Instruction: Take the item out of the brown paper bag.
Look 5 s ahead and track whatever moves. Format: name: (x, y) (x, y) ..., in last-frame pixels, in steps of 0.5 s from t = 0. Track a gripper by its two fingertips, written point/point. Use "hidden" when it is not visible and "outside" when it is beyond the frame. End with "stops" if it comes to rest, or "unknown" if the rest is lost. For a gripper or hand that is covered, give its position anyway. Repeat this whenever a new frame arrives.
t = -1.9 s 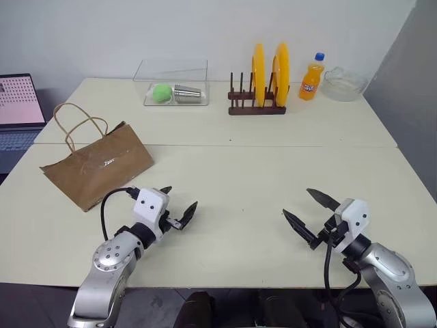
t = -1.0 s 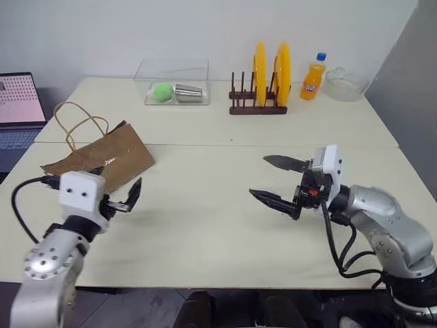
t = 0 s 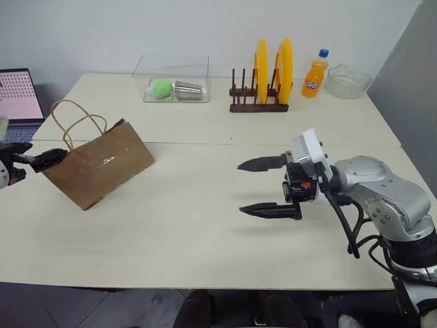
brown paper bag: (97, 164) (95, 164) (107, 162) (140, 159) (183, 155) (228, 151) (239, 151) stops
left gripper: (32, 145)/(68, 152) (61, 149)/(74, 153) (88, 148)/(89, 150) (128, 139)/(129, 141) (174, 133)/(175, 135) (222, 127)/(223, 129) (234, 128)/(235, 131) (232, 125)/(235, 136) (217, 119)/(220, 134) (196, 113)/(200, 123) (213, 117)/(213, 119)
right gripper: (238, 167)/(239, 209) (232, 165)/(235, 209) (237, 165)/(239, 209) (256, 169)/(254, 210) (270, 176)/(265, 215) (284, 184)/(275, 221) (289, 188)/(278, 223) (291, 187)/(279, 221) (301, 164)/(284, 197) (312, 156)/(291, 188) (315, 160)/(294, 191)

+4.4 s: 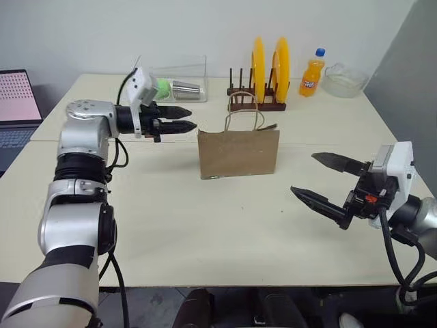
brown paper bag: (240, 152) (240, 152) (240, 156) (244, 175) (246, 187) (246, 189) (246, 191) (246, 191) (246, 192) (246, 191) (247, 185)
left gripper: (192, 113)/(197, 126) (210, 112)/(210, 114) (225, 138)/(225, 140) (228, 164)/(229, 166) (235, 178)/(234, 182) (239, 201)/(234, 213) (242, 224)/(233, 241) (247, 236)/(236, 250) (250, 243)/(244, 250) (252, 228)/(250, 230) (251, 197)/(249, 200)
right gripper: (311, 155)/(290, 187) (314, 159)/(292, 190) (321, 165)/(299, 196) (321, 173)/(301, 204) (318, 182)/(300, 215) (299, 206)/(288, 246) (284, 228)/(277, 274) (282, 233)/(275, 278) (282, 233)/(274, 277) (278, 234)/(274, 276) (267, 232)/(272, 269)

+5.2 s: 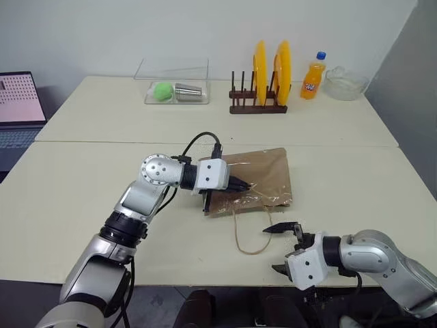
brown paper bag: (247, 183) (245, 180) (246, 175) (251, 164) (252, 166) (252, 169) (251, 172) (251, 174) (250, 171) (250, 169) (251, 167)
left gripper: (251, 185)/(249, 188) (246, 180)/(244, 182) (240, 163)/(239, 165) (244, 141)/(243, 143) (245, 129)/(244, 131) (246, 115)/(245, 118) (245, 107)/(244, 109) (249, 121)/(249, 123) (252, 119)/(251, 121) (254, 117)/(253, 119) (255, 113)/(254, 115)
right gripper: (262, 231)/(272, 266) (259, 221)/(264, 243) (254, 232)/(256, 235) (252, 232)/(253, 234) (254, 235)/(256, 238) (258, 239)/(259, 241) (260, 243)/(262, 245) (272, 230)/(272, 256) (266, 205)/(261, 230) (260, 180)/(250, 201) (259, 166)/(245, 184)

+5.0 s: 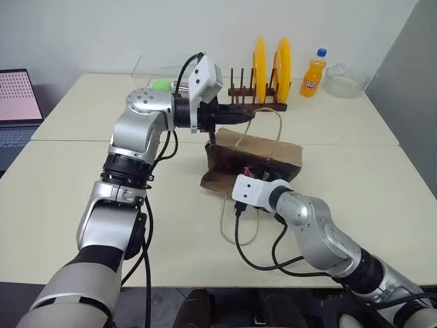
brown paper bag: (251, 167) (253, 169) (256, 172) (255, 172) (257, 173) (257, 172) (257, 171) (240, 172) (239, 172) (238, 172) (235, 168)
cola bottle with red cap: (253, 174) (253, 173) (254, 174) (254, 173) (255, 173) (258, 169) (263, 169) (278, 174) (331, 159) (333, 190) (332, 203)
left gripper: (255, 113)/(254, 115) (258, 111)/(257, 113) (262, 112)/(262, 114) (263, 112)/(262, 114) (262, 113)/(261, 115) (259, 113)/(259, 115) (258, 113)/(257, 115) (257, 115)/(257, 117) (256, 116)/(255, 118) (253, 118)/(252, 120) (242, 115)/(242, 117)
right gripper: (259, 166)/(245, 184) (264, 164)/(250, 184) (262, 163)/(252, 184) (260, 163)/(251, 183) (263, 163)/(257, 184) (266, 159)/(260, 180) (268, 154)/(262, 181) (282, 158)/(273, 189) (337, 143)/(324, 175) (342, 176)/(330, 203) (336, 160)/(331, 204)

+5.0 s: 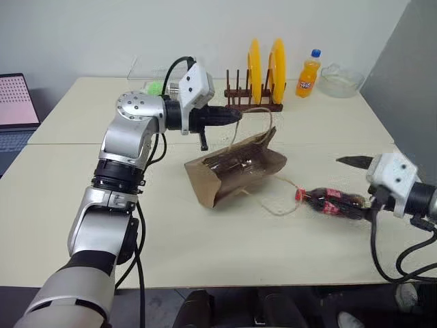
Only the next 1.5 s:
brown paper bag: (235, 168) (234, 163) (227, 159) (227, 159)
cola bottle with red cap: (332, 203) (335, 214) stops
left gripper: (242, 115)/(242, 117) (220, 110)/(225, 123) (184, 94)/(202, 120) (152, 134)/(177, 151)
right gripper: (336, 160)/(331, 204) (307, 144)/(288, 180) (311, 130)/(288, 162) (326, 165)/(298, 191)

